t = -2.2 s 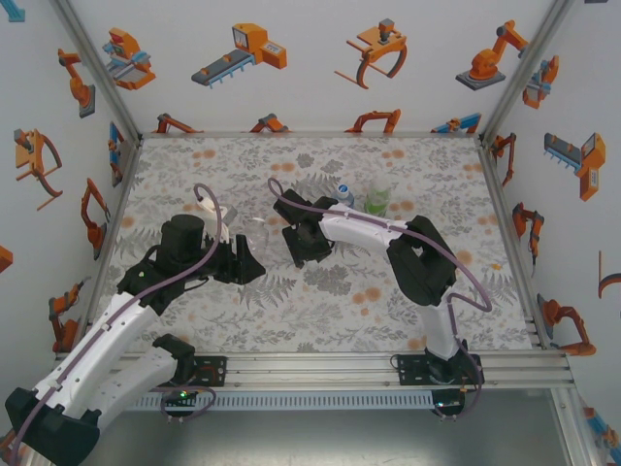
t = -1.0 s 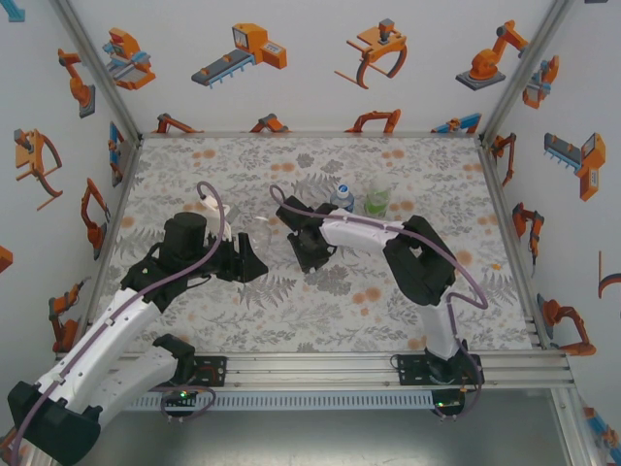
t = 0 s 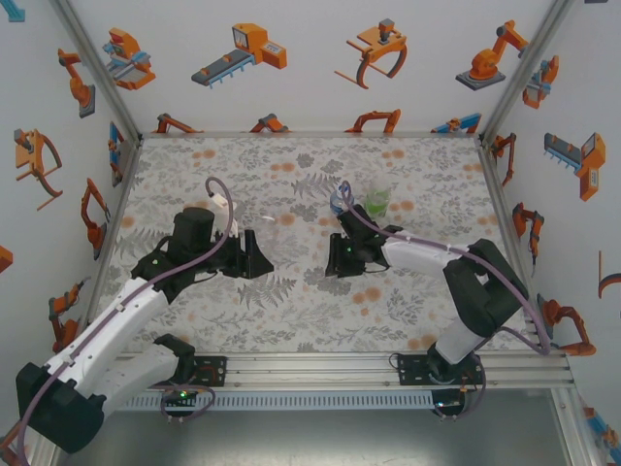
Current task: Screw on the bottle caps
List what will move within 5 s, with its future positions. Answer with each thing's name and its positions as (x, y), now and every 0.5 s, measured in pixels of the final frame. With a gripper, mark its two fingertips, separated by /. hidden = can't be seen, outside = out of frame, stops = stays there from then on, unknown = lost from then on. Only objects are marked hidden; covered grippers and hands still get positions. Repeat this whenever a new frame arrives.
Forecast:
clear plastic bottle: (261, 249) (261, 249) (261, 249) (262, 249) (263, 250) (263, 251) (268, 252) (278, 253) (284, 257) (281, 265) (280, 271)
white and blue bottle cap: hidden (330, 273) hidden hidden hidden hidden hidden hidden (323, 248) (316, 258) (313, 263)
robot's left gripper: (256, 247)/(270, 249) (256, 246)/(271, 248) (257, 246)/(271, 248) (257, 246)/(271, 248) (258, 247)/(272, 249) (259, 247)/(273, 249) (264, 250)/(277, 253) (276, 250)/(284, 267) (282, 251)/(285, 275) (283, 257)/(284, 282) (284, 260)/(283, 286)
robot's right gripper: (327, 259)/(338, 260) (314, 254)/(330, 249) (316, 263)/(328, 259) (316, 262)/(326, 258) (313, 261)/(324, 257) (313, 262)/(323, 258) (311, 251)/(321, 248) (311, 235)/(320, 227) (318, 245)/(323, 231) (310, 256)/(312, 242) (308, 263)/(307, 247)

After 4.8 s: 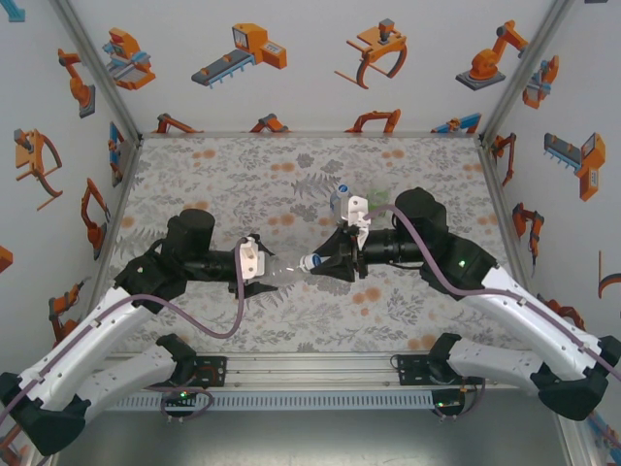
clear plastic bottle: (279, 270) (280, 274) (285, 274) (282, 262) (287, 258) (291, 260) (292, 268) (293, 276) (292, 280) (290, 278) (290, 266)
white and blue bottle cap: (313, 261) (313, 266) (317, 266) (315, 248) (315, 245) (317, 248) (320, 257) (324, 267) (324, 271) (319, 267) (319, 256)
robot's left gripper: (283, 259)/(283, 284) (286, 263)/(285, 289) (292, 265)/(289, 290) (287, 254)/(290, 277) (288, 246)/(293, 267) (297, 247)/(300, 270) (301, 263)/(299, 286) (299, 269)/(296, 293) (298, 271)/(295, 295) (295, 268)/(294, 291) (293, 259)/(295, 281)
robot's right gripper: (308, 260)/(309, 245) (310, 269)/(308, 253) (316, 272)/(314, 255) (312, 238)/(318, 229) (322, 220)/(329, 225) (316, 216)/(337, 215) (321, 262)/(326, 235) (322, 281)/(319, 259) (318, 276)/(316, 260) (315, 250)/(320, 243) (325, 232)/(333, 237)

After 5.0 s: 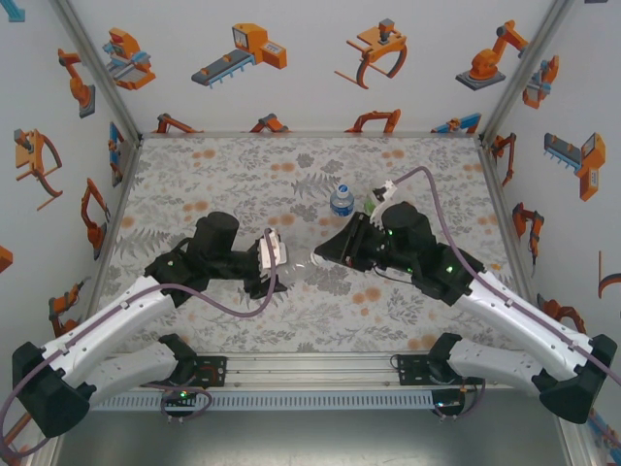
clear plastic bottle: (290, 266) (293, 270) (295, 273) (295, 271) (294, 264) (296, 260) (299, 265) (298, 275) (297, 277) (296, 278) (294, 271)
robot's left gripper: (293, 259)/(295, 281) (299, 255)/(300, 278) (301, 263)/(300, 287) (300, 268)/(298, 292) (298, 257)/(300, 280) (299, 252)/(302, 274) (304, 256)/(304, 279) (304, 266)/(302, 290) (304, 269)/(301, 293) (303, 270)/(300, 294) (299, 263)/(299, 286)
robot's right gripper: (325, 233)/(333, 237) (321, 226)/(337, 217) (321, 270)/(323, 244) (320, 266)/(320, 253) (322, 235)/(329, 232) (329, 226)/(338, 230) (325, 216)/(340, 211) (318, 264)/(321, 239) (319, 264)/(321, 244) (320, 265)/(320, 250) (317, 244)/(323, 236)

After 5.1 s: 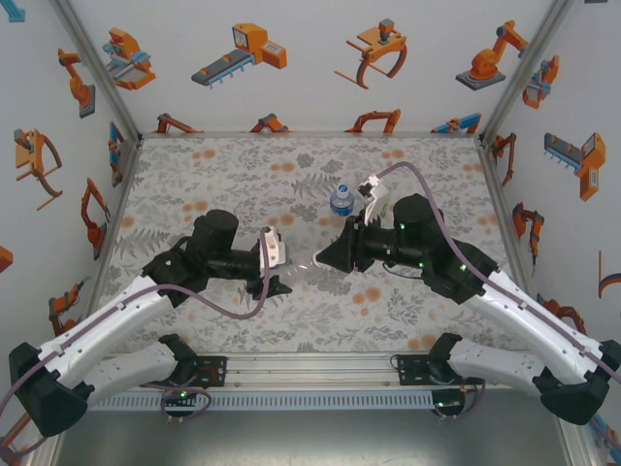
clear plastic bottle: (293, 269) (294, 263) (298, 273) (299, 280) (297, 279) (297, 275) (299, 267) (300, 274) (300, 280) stops
white and blue bottle cap: (320, 258) (321, 251) (325, 262) (328, 270) (325, 268) (324, 263) (326, 255) (329, 263) (329, 271) stops
robot's left gripper: (298, 260)/(299, 284) (297, 256)/(299, 278) (306, 263)/(304, 286) (306, 271)/(302, 295) (306, 273)/(301, 297) (304, 268)/(303, 290) (304, 260)/(305, 282) (308, 267)/(306, 290) (307, 272)/(303, 296) stops
robot's right gripper: (320, 237)/(327, 233) (326, 228)/(334, 232) (320, 251)/(328, 233) (324, 278)/(323, 257) (322, 275)/(321, 261) (322, 249)/(327, 243) (330, 236)/(338, 239) (326, 245)/(339, 227) (324, 279)/(323, 257) (322, 277)/(321, 259) (319, 266)/(321, 253)

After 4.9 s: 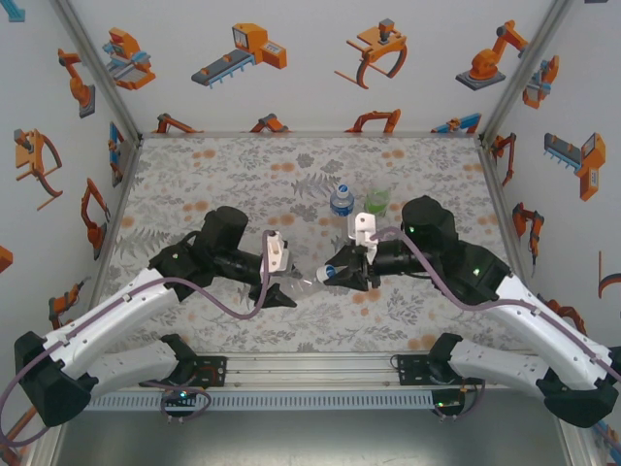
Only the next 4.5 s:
clear plastic bottle: (298, 282) (296, 270) (294, 250) (300, 223) (304, 209) stops
white and blue bottle cap: (326, 273) (321, 256) hidden hidden hidden hidden hidden (302, 191) stops
robot's left gripper: (306, 275)/(302, 298) (300, 261)/(301, 283) (282, 245)/(291, 285) (262, 252)/(276, 291) (258, 255)/(273, 294) (256, 258)/(271, 295) (249, 238)/(273, 266) (216, 220)/(249, 236) (201, 230)/(234, 239) (186, 219)/(219, 222)
robot's right gripper: (320, 272)/(320, 258) (321, 236)/(329, 235) (314, 215)/(325, 215) (295, 188)/(306, 185) (294, 177)/(304, 173) (287, 180)/(313, 169) (313, 174)/(347, 159) (382, 209)/(418, 201) (405, 228)/(439, 225) (418, 219)/(451, 221)

